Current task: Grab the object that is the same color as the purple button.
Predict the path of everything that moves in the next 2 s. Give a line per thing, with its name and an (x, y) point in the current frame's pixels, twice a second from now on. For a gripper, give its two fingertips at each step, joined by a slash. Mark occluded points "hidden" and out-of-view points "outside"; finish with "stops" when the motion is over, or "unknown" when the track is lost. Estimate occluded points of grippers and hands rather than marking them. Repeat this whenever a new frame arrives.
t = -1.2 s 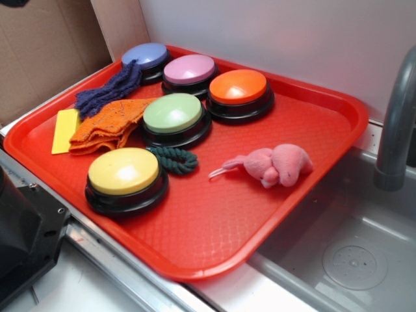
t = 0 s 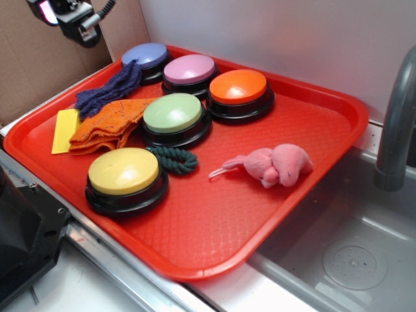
dark purple knitted cloth: (109, 90) (109, 90) (109, 90) (108, 87) (101, 75)
robot's right gripper: (61, 21)/(90, 36) (93, 57)/(119, 68) (94, 86)/(119, 97) (101, 94)/(123, 101) (99, 93)/(115, 97)

